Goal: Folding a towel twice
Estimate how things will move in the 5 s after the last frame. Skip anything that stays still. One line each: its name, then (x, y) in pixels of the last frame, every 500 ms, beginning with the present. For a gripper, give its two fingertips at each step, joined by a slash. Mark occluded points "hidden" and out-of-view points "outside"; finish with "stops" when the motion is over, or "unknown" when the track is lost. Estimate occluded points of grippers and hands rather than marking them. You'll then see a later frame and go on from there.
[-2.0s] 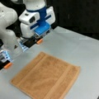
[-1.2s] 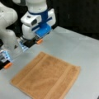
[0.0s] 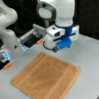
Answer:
gripper: (56, 52)/(68, 47) (64, 56)/(74, 51) (68, 59)/(78, 54) (71, 63)/(81, 59) (71, 65)/(82, 60) (70, 67)/(81, 64) (71, 67)/(82, 64) (72, 68)/(83, 64) (72, 69)/(83, 66) (71, 71)/(82, 67) (72, 71)/(83, 67)

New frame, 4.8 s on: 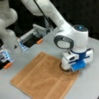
brown towel: (46, 78) (46, 78) (47, 78) (47, 77) (47, 76) (47, 74) (46, 73) (45, 72) (42, 71) (41, 72) (39, 71)
gripper: (72, 71)/(83, 67) (73, 71)/(82, 67) (76, 70)/(77, 70) (75, 65)/(76, 65) (73, 58)/(74, 58) (69, 52)/(70, 52) (66, 49)/(67, 49) (63, 48)/(63, 47) (57, 46)/(57, 46) (52, 48)/(53, 47) (46, 46)/(47, 46)

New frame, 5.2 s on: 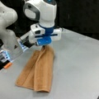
brown towel: (38, 71) (37, 70) (36, 70) (36, 70) (36, 70) stops
gripper: (44, 46)/(45, 46) (39, 47)/(40, 47) (37, 48)/(38, 48) (37, 48)/(37, 48) (37, 49)/(37, 49) (35, 50)/(39, 49) (31, 49)/(42, 47) (34, 42)/(45, 39) (47, 43)/(57, 40) (56, 46)/(66, 43) (55, 48)/(64, 45)

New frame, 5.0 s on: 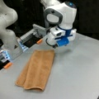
brown towel: (37, 70) (37, 70) (37, 70) (37, 70) (37, 70) (37, 70) (37, 70) (37, 70) (37, 70) (37, 71) (37, 73)
gripper: (55, 48)/(64, 45) (54, 48)/(63, 45) (50, 53)/(59, 50) (48, 54)/(57, 51) (48, 54)/(57, 51) (47, 55)/(57, 52) (47, 55)/(56, 52) (49, 55)/(54, 53) (52, 54)/(52, 54) (54, 53)/(54, 53) (53, 53)/(53, 53)

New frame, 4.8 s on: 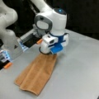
brown towel: (37, 72) (37, 74) (36, 75) (36, 77) (36, 79) (36, 80) (36, 82) (36, 83) (35, 83) (35, 83) (36, 82)
gripper: (54, 53)/(54, 53) (49, 50)/(50, 50) (45, 51)/(45, 50) (41, 58)/(42, 57) (40, 63)/(40, 62) (38, 71)/(38, 71) (36, 81)/(36, 81) (36, 90)/(36, 89) (35, 96)/(35, 95) (34, 97)/(36, 93) outside/(38, 87)

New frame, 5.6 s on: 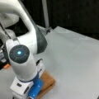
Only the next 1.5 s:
gripper: (29, 95)/(38, 81) (27, 88)/(37, 75) (36, 73)/(45, 62) (43, 66)/(51, 54)

